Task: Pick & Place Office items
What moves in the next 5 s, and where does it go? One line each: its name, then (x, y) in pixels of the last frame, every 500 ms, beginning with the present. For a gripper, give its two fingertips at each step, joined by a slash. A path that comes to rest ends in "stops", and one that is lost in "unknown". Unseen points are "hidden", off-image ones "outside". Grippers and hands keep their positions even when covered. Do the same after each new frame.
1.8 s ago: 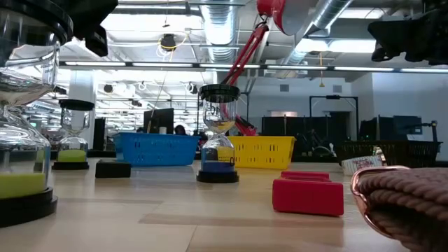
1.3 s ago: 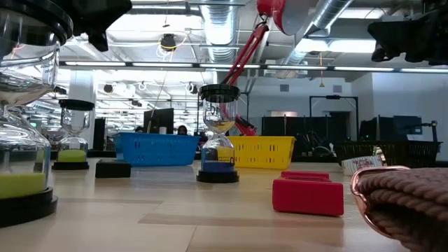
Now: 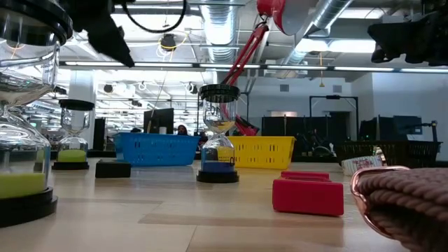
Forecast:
small hourglass with green sand: (74, 134) (74, 134) (67, 135) (67, 135) (74, 130) (105, 110) (134, 100) (136, 116) (128, 134) stops
blue plastic basket: (157, 149) (157, 149) (157, 149) (157, 149) (157, 149) (157, 149) (157, 149) (155, 149) (151, 149) stops
robot's left gripper: (134, 67)/(130, 56) (110, 106)/(105, 100) (95, 122)/(86, 117) (87, 131)/(76, 127) (84, 130)/(75, 128) (131, 91)/(129, 85) (151, 86)/(155, 83) (142, 109)/(147, 108) (134, 129)/(140, 130) (130, 131)/(137, 134) (134, 115)/(142, 115)

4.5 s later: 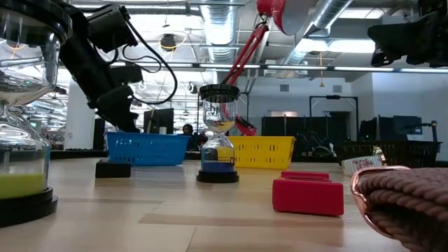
small black rectangular block: (113, 169) (113, 169) (113, 169) (113, 169) (113, 169) (113, 169) (113, 169) (117, 169) (119, 169) (154, 137) (200, 98)
robot's left gripper: (130, 131)/(137, 134) (134, 115)/(142, 115) (143, 82)/(150, 74) (158, 66)/(157, 51) (188, 41)/(176, 22) (151, 107)/(127, 102) (130, 149)/(93, 154) (134, 162)/(98, 169) (126, 174)/(92, 181) (150, 153)/(128, 159) (218, 59)/(218, 61)

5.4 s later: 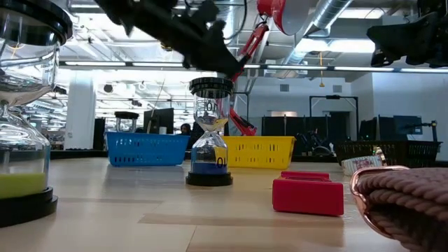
small black rectangular block: (237, 67) (249, 103) (246, 115) (251, 115) (259, 103) (252, 122) (246, 137) hidden hidden hidden hidden
robot's left gripper: (235, 72)/(241, 70) (242, 107)/(249, 108) (239, 118)/(247, 120) (244, 121)/(250, 121) (252, 108)/(257, 108) (245, 130)/(249, 132) (244, 131)/(248, 132) (246, 128)/(249, 129) (247, 60)/(250, 56) (214, 10)/(214, 0) (183, 46)/(179, 36)

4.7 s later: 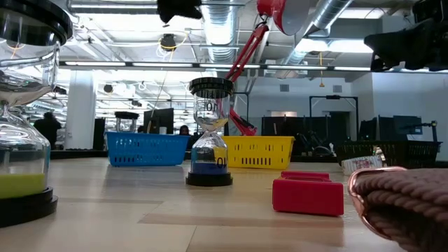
rolled brown braided belt: (409, 207) (409, 207) (409, 207) (409, 207) (409, 207) (409, 207) (409, 207) (409, 207) (407, 207) (399, 225) (430, 179)
robot's left gripper: (201, 16)/(200, 5) (169, 74)/(164, 65) (166, 89)/(161, 81) (171, 84)/(166, 75) (172, 83)/(167, 73) (174, 81)/(169, 71) (176, 79)/(171, 69) (184, 68)/(181, 56) (194, 52)/(192, 37) (197, 46)/(196, 29) (198, 44)/(197, 26)
robot's right gripper: (366, 42)/(365, 42) (366, 41)/(365, 42) (372, 17)/(370, 18) outside outside (323, 14)/(311, 17) (357, 59)/(322, 63) outside/(357, 6) outside outside outside

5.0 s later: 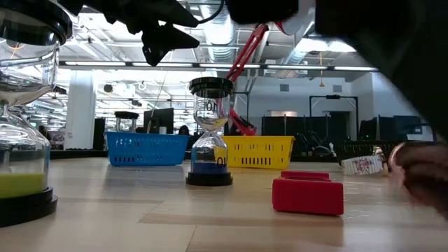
rolled brown braided belt: (430, 179) (419, 224) hidden hidden (415, 46) (361, 9) (379, 44) (377, 102) (381, 133) (383, 149) hidden
robot's left gripper: (198, 44)/(197, 26) (199, 43)/(197, 25) (199, 42)/(198, 24) (200, 41)/(199, 23) (200, 40)/(199, 22) (200, 39)/(199, 21) (202, 37)/(200, 19) (203, 35)/(202, 16) (205, 31)/(204, 11) (206, 29)/(205, 8) (206, 27)/(206, 6)
robot's right gripper: outside outside/(446, 212) outside outside (395, 54)/(391, 54) (358, 19)/(357, 19) (382, 69)/(381, 69) (383, 115)/(383, 115) (383, 132)/(385, 131) (388, 152)/(393, 147) (377, 133)/(383, 128)

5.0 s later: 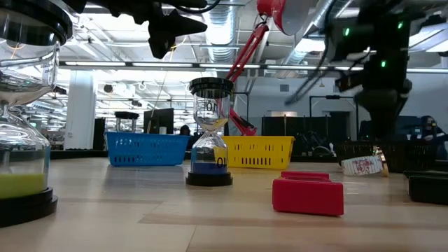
robot's left gripper: (206, 27)/(206, 7) (209, 21)/outside (207, 4)/outside outside outside (222, 23)/(210, 4) (237, 38)/(229, 23) outside (236, 14)/outside (238, 63)/(231, 34) (238, 84)/(232, 59)
robot's right gripper: (379, 136)/(385, 130) (386, 77)/(370, 86) (420, 70)/(387, 86) (418, 58)/(384, 77) (418, 58)/(384, 77) (406, 62)/(377, 80) (399, 64)/(373, 81) stops

